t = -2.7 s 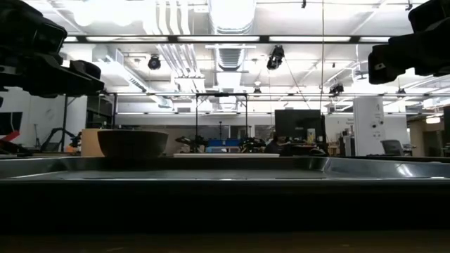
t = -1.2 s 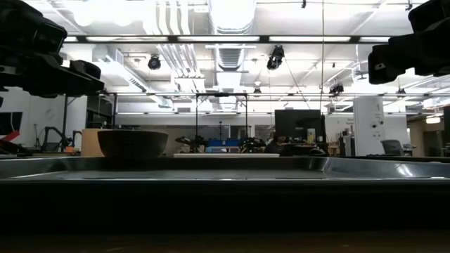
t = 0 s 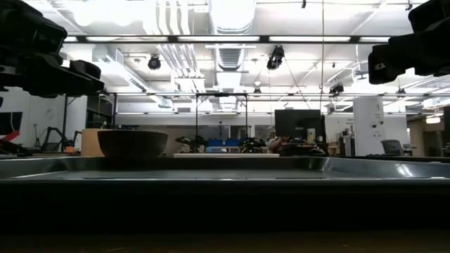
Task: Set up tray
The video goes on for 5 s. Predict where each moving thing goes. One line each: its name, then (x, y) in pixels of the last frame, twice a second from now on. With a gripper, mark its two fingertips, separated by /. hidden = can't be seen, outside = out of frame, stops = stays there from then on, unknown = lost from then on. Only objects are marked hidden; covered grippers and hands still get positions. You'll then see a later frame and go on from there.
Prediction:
robot's left gripper: (98, 92)/(91, 93) (98, 92)/(92, 93) (98, 92)/(92, 93) (98, 92)/(92, 93) (100, 92)/(94, 93) (119, 79)/(120, 80) (117, 41)/(118, 40) (103, 32)/(104, 31) (106, 45)/(111, 48) (100, 71)/(106, 75) (98, 93)/(104, 96)

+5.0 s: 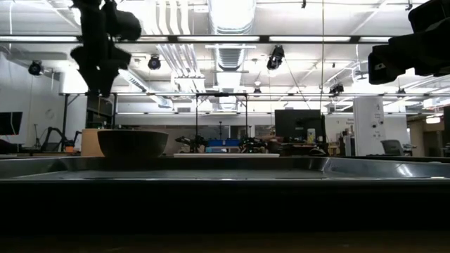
beige cup: (99, 145) (99, 145) (99, 145) (100, 142) (102, 132) (122, 109) (132, 90) (115, 99) (101, 114) (94, 125) (87, 136)
robot's left gripper: (98, 93)/(104, 96) (105, 120)/(111, 122) (101, 129)/(107, 132) (103, 131)/(104, 131) (106, 122)/(106, 122) (128, 93)/(128, 93) (136, 74)/(136, 74) (118, 74)/(118, 74) (101, 100)/(101, 100) (94, 108)/(94, 108) (95, 112)/(95, 112)

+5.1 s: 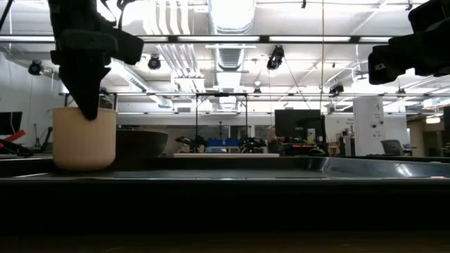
robot's left gripper: (93, 116)/(93, 116) (95, 117)/(95, 117) (95, 117)/(95, 117) (128, 75)/(126, 71) (158, 70)/(158, 72) (168, 67)/(165, 67) (109, 25)/(101, 20) (92, 23)/(82, 17) (84, 20)/(72, 14) (81, 32)/(69, 27) (83, 58)/(71, 55)

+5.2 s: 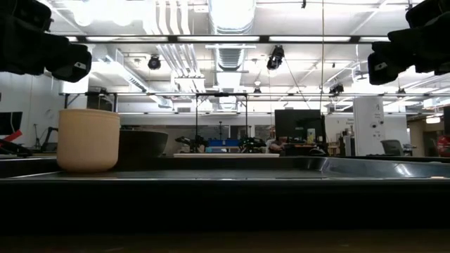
robot's left gripper: (83, 57)/(71, 54) (38, 23)/(17, 16) outside outside outside stops
robot's right gripper: (384, 40)/(371, 47) (366, 52)/(357, 59) (366, 56)/(357, 63) (356, 61)/(350, 67) (340, 51)/(337, 55) (306, 55)/(303, 56) (288, 96)/(285, 96) (271, 127)/(267, 125) (270, 147)/(265, 144) (267, 154)/(262, 151) (263, 164)/(259, 161)

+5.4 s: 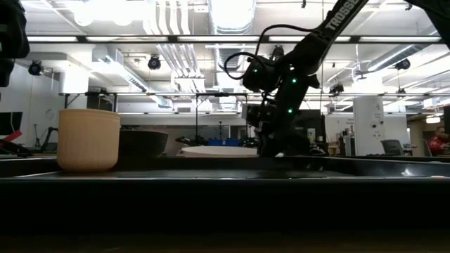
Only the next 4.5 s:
white plate: (231, 155) (249, 145) (255, 133) (253, 131) (234, 117) (222, 106) (181, 128) (130, 145) (84, 147) (67, 136)
robot's right gripper: (259, 172)/(259, 172) (263, 148)/(263, 148) (276, 132)/(276, 132) (285, 131)/(285, 131) (283, 121)/(283, 121) (291, 111)/(291, 111) (316, 148)/(316, 148) (276, 145)/(275, 144) (229, 161)/(229, 160) (217, 155)/(216, 155)

